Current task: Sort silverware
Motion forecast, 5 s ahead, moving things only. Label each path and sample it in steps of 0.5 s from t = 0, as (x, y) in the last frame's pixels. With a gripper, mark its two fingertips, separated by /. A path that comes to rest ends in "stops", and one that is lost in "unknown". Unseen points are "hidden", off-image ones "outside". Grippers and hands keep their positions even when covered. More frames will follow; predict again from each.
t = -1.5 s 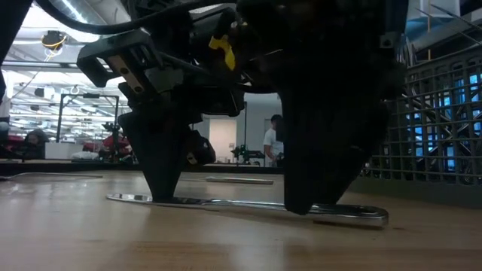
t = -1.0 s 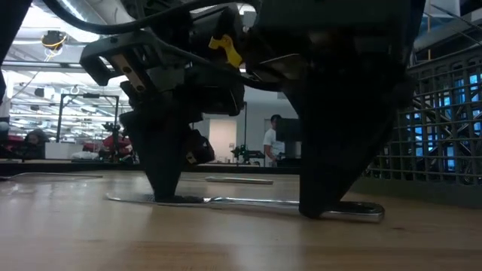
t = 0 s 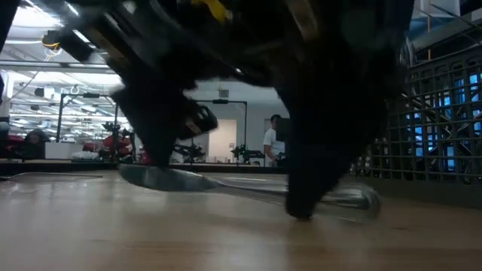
robot's left gripper: (164, 163)/(163, 163) outside outside outside outside outside outside outside outside outside outside
robot's right gripper: (311, 215)/(312, 215) (232, 94)/(234, 97) outside outside outside outside outside outside outside outside outside

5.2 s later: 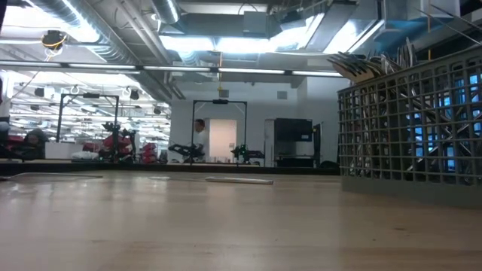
robot's left gripper: outside outside outside outside (243, 41)/(243, 31) (176, 146)/(174, 139) (151, 159)/(149, 152) (167, 156)/(164, 150) stops
robot's right gripper: outside outside outside outside outside (280, 14)/(280, 19) (252, 96)/(255, 98) (237, 144)/(240, 147) (231, 162)/(234, 163) (233, 184)/(236, 184) (236, 190)/(237, 190)

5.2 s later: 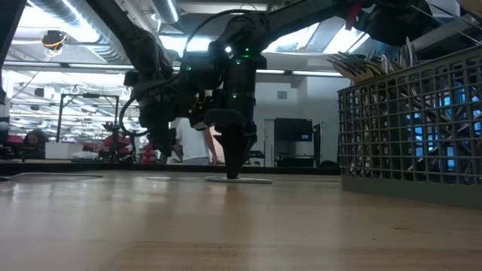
robot's left gripper: (169, 156)/(167, 149) (175, 161)/(172, 155) (179, 176)/(173, 173) (165, 179)/(159, 174) (160, 174)/(157, 170) (156, 162)/(153, 159) (158, 162)/(155, 158) (171, 160)/(168, 156) (171, 167)/(168, 165) (186, 170)/(182, 169) (185, 170)/(182, 169)
robot's right gripper: (236, 191)/(237, 191) (236, 191)/(236, 191) (231, 185)/(231, 185) (234, 185)/(234, 185) (237, 183)/(237, 183) (232, 153)/(232, 153) (256, 144)/(256, 144) (241, 141)/(241, 141) (249, 162)/(250, 163) (251, 171)/(257, 173) (257, 189)/(260, 188)

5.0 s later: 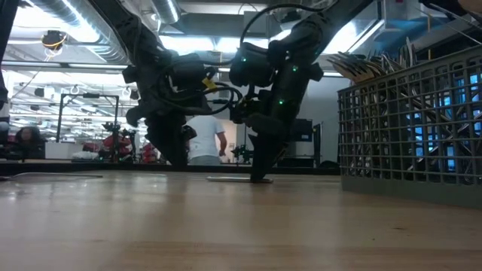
silver table knife: (211, 178) (206, 178) (206, 178) (207, 179) (207, 179) (209, 178) (211, 177) (214, 175) (218, 154) (223, 132) (236, 87)
robot's left gripper: (185, 170)/(182, 169) (186, 170)/(182, 169) (186, 179)/(178, 177) (185, 188)/(180, 188) (183, 188)/(179, 188) (180, 188)/(177, 188) (178, 186)/(176, 185) (187, 185)/(183, 183) (186, 185)/(186, 185) (176, 177)/(176, 177) (193, 95)/(193, 95)
robot's right gripper: (257, 189)/(260, 188) (258, 191)/(258, 191) (259, 191)/(259, 191) (258, 191)/(258, 191) (253, 188)/(253, 188) (247, 180)/(251, 184) (247, 182)/(251, 182) (250, 183)/(251, 183) (250, 183)/(251, 184) (250, 155)/(252, 156) (266, 58)/(267, 63)

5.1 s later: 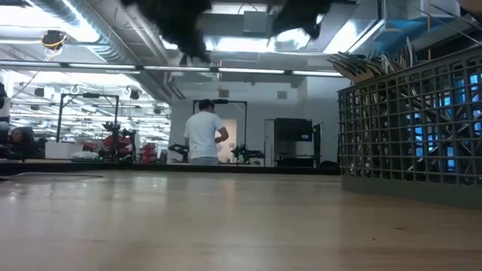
robot's left gripper: (207, 67)/(207, 67) outside outside outside outside outside (182, 58)/(182, 57) (77, 89)/(76, 89) (1, 138)/(2, 139) (35, 162)/(36, 162) (84, 163)/(86, 163)
robot's right gripper: (273, 35)/(273, 40) outside outside outside outside outside outside outside outside outside outside

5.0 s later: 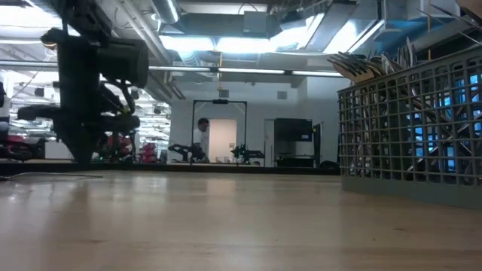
silver spoon: (44, 175) (44, 175) (33, 176) (22, 178) stops
robot's left gripper: (84, 163)/(86, 163) (93, 178)/(95, 178) (105, 179)/(106, 179) (60, 174)/(62, 173) (35, 155)/(39, 154) (30, 155)/(33, 154) (38, 149)/(40, 148) outside outside (5, 163)/(9, 163) (15, 163)/(18, 163)
robot's right gripper: outside outside outside outside outside outside outside outside outside outside (390, 20)/(388, 26)

